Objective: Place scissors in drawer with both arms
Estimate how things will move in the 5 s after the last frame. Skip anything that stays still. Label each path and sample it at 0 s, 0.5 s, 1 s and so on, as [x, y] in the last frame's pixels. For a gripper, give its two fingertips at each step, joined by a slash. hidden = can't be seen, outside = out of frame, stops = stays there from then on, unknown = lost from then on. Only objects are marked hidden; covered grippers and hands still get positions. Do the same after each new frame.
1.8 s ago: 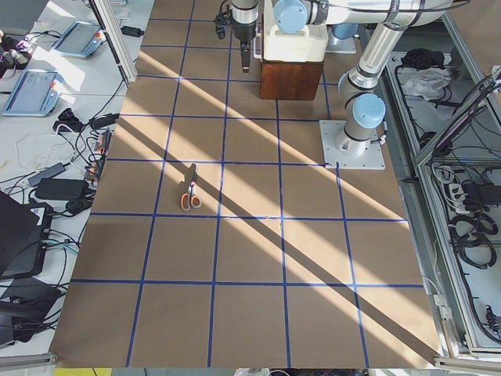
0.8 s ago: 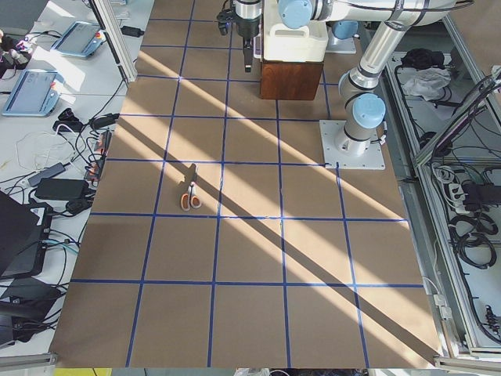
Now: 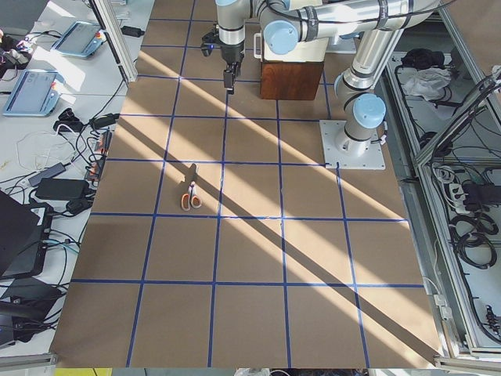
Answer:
orange-handled scissors: [191, 190] [191, 190] [191, 190] [191, 190] [191, 190] [191, 190] [191, 190] [191, 190] [191, 190] [192, 191] [189, 172]
wooden drawer with white handle: [281, 51] [281, 51] [281, 51] [281, 51] [281, 51] [281, 51] [279, 51] [276, 51] [270, 51] [257, 51] [250, 51]
robot's left gripper: [230, 96]/[236, 79] [209, 124]/[226, 111] [201, 151]/[223, 142] [191, 169]/[214, 164] [182, 179]/[205, 177] [181, 183]/[203, 182] [183, 187]/[204, 185] [183, 189]/[204, 187] [184, 190]/[203, 189] [189, 190]/[198, 190] [187, 185]/[196, 185]
robot's right gripper: [248, 16]/[234, 12] [256, 27]/[240, 29] [251, 33]/[234, 38] [253, 40]/[238, 46] [256, 44]/[242, 51] [260, 47]/[246, 54] [258, 49]/[247, 55] [253, 50]/[245, 54] [245, 48]/[237, 52] [234, 49]/[225, 52] [225, 50]/[216, 52]

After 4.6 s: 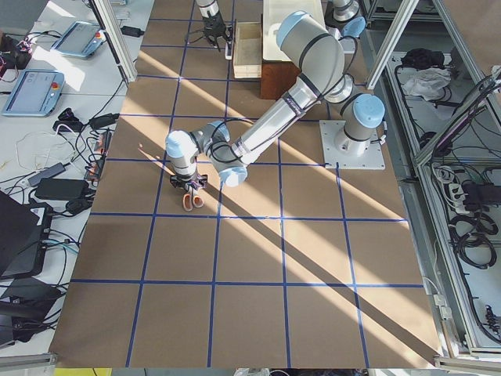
orange-handled scissors: [192, 191] [189, 165] [185, 138] [189, 105] [197, 85] [208, 67] [220, 53] [228, 51] [235, 49] [241, 49] [241, 54]
wooden drawer with white handle: [254, 51] [249, 51] [245, 51] stops
robot's left gripper: [189, 190]/[198, 190] [186, 179]/[195, 179] [182, 144]/[191, 145] [187, 108]/[196, 110] [195, 86]/[203, 88] [204, 71]/[212, 73] [218, 54]/[226, 55] [233, 49]/[240, 50] [239, 50]/[246, 51] stops
robot's right gripper: [231, 50]/[222, 52] [223, 49]/[214, 51] [219, 47]/[210, 49] [219, 48]/[210, 49] [217, 39]/[207, 40] [225, 14]/[210, 11] outside outside outside outside outside

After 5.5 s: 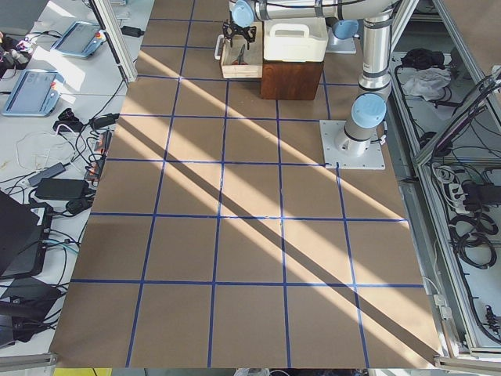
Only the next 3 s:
robot's left gripper: [234, 49]/[248, 50] [226, 36]/[243, 37] [220, 37]/[235, 30] [217, 55]/[226, 42] [218, 70]/[221, 56] [226, 61]/[227, 45] [234, 63]/[234, 48]

